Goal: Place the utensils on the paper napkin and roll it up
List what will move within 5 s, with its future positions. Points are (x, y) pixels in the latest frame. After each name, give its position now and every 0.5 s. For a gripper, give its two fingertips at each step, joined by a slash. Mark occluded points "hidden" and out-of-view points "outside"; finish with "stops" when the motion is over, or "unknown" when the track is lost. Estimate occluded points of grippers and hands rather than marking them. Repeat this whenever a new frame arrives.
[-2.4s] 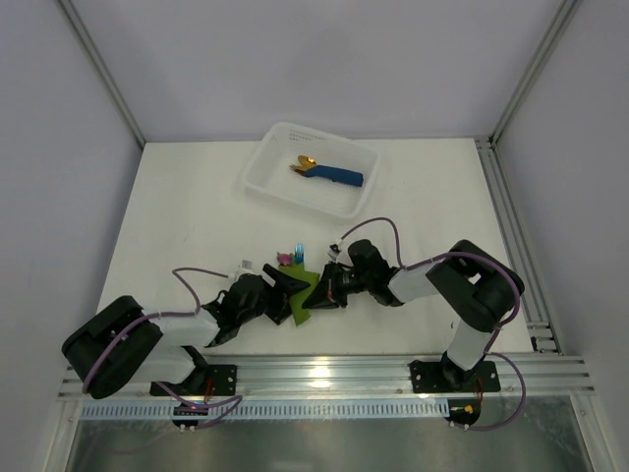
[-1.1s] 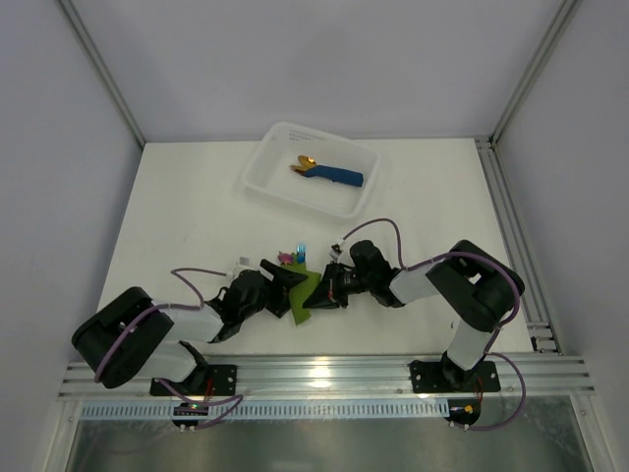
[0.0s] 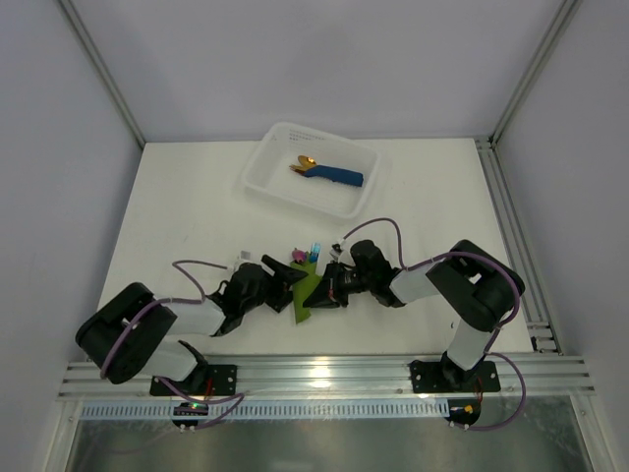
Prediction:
robot's left gripper: (296, 292)/(304, 273) (290, 303)/(300, 284) (305, 305)/(313, 286) (304, 306)/(312, 287) (276, 314)/(291, 295) (276, 299)/(276, 299) (300, 287)/(300, 287) (315, 281)/(315, 281) (316, 286)/(316, 286) stops
robot's right gripper: (304, 305)/(304, 305) (304, 304)/(304, 304) (305, 306)/(305, 306) (306, 307)/(306, 307) (309, 312)/(309, 312) (313, 314)/(313, 314) (318, 316)/(318, 316) (320, 315)/(320, 315) (324, 308)/(330, 308) (326, 278)/(332, 277) (326, 267)/(327, 267)

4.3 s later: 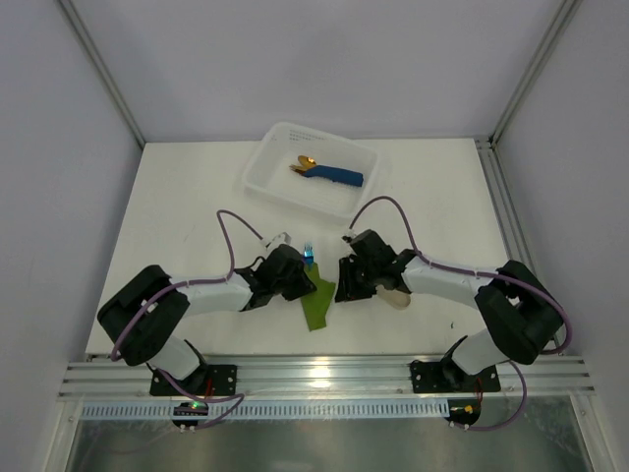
robot's right gripper: (336, 299)/(344, 299) (320, 261)/(322, 261) (324, 268)/(325, 268) (315, 267)/(316, 267) (308, 274)/(309, 274) (313, 273)/(315, 272) (329, 275)/(333, 274) (325, 286)/(325, 286) (328, 292)/(328, 292) stops

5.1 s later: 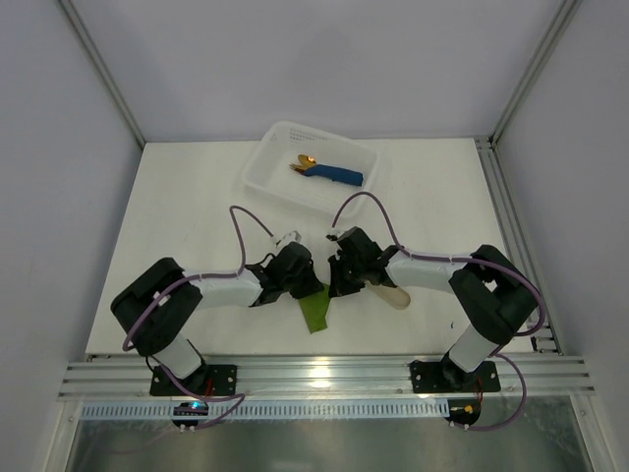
robot's right gripper: (331, 294)/(331, 294) (332, 294)/(332, 294) (328, 307)/(328, 307) (318, 316)/(318, 316) (323, 323)/(323, 323) (334, 324)/(334, 324) (342, 322)/(346, 322) (334, 319)/(342, 317) (332, 316)/(338, 315) (333, 316)/(334, 315) (329, 317)/(329, 317)

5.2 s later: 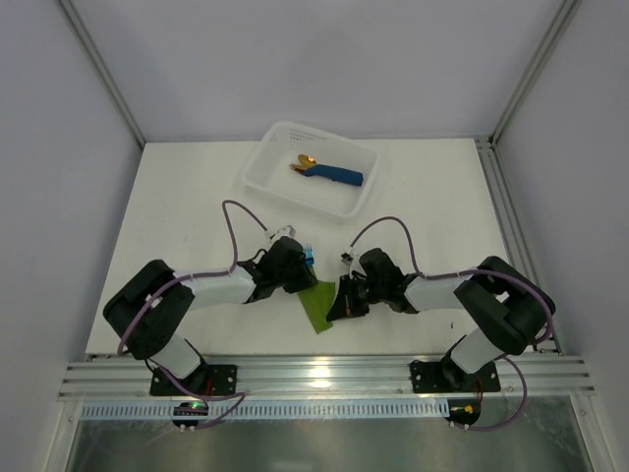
robot's left gripper: (314, 281)/(316, 281) (296, 283)/(307, 279) (280, 310)/(292, 304) (290, 296)/(295, 293) (312, 290)/(312, 290) stops
robot's right gripper: (327, 318)/(327, 318) (321, 314)/(321, 314) (321, 314)/(321, 314) (324, 317)/(324, 317) (324, 316)/(324, 316) (327, 302)/(332, 301) (312, 252)/(312, 252) (319, 255)/(319, 255) (307, 258)/(307, 258) (305, 257)/(306, 257) (326, 284)/(335, 281)

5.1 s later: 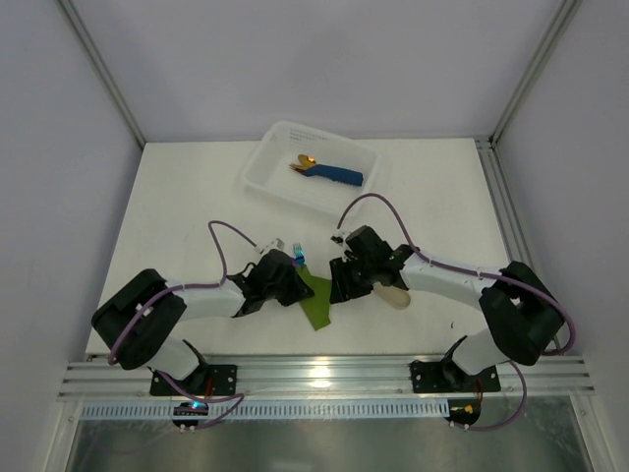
green paper napkin: (313, 296) (313, 296) (313, 296) (310, 294) (307, 293) (304, 290) (303, 288) (297, 290) (298, 298) (304, 305) (306, 306)
blue metallic fork: (307, 278) (307, 278) (307, 278) (303, 276) (301, 274) (302, 271) (302, 267) (298, 268) (300, 278) (305, 286) (306, 288)
robot's left gripper: (312, 292)/(312, 292) (312, 292)/(312, 292) (312, 292)/(312, 292) (312, 293)/(312, 293) (311, 292)/(311, 292) (309, 290)/(309, 290) (309, 289)/(309, 289) (299, 264)/(307, 261) (267, 297)/(276, 293) (268, 314)/(282, 304) (275, 312)/(293, 298)
robot's right gripper: (331, 301)/(341, 298) (322, 318)/(332, 315) (316, 313)/(326, 311) (308, 306)/(319, 303) (309, 304)/(321, 302) (306, 304)/(311, 302) (307, 303)/(307, 303) (302, 304)/(302, 304) (306, 313)/(306, 313) (312, 321)/(312, 321) (315, 322)/(315, 322)

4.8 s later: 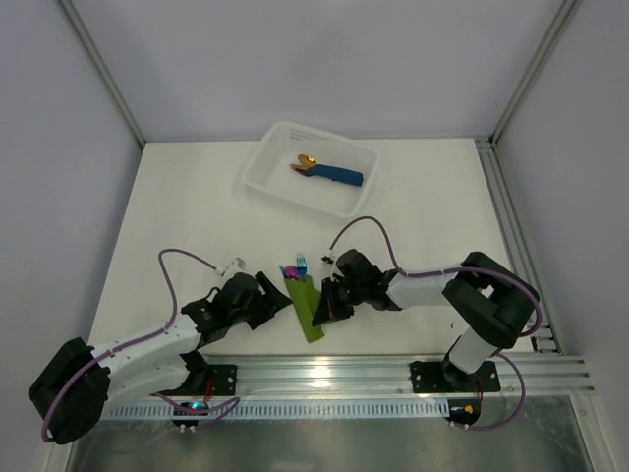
robot's left gripper: (273, 313)/(290, 300) (285, 311)/(302, 295) (288, 315)/(305, 295) (300, 314)/(314, 292) (309, 311)/(320, 289) (309, 311)/(320, 290) (309, 316)/(322, 294) (310, 318)/(323, 296) (317, 315)/(328, 292) stops

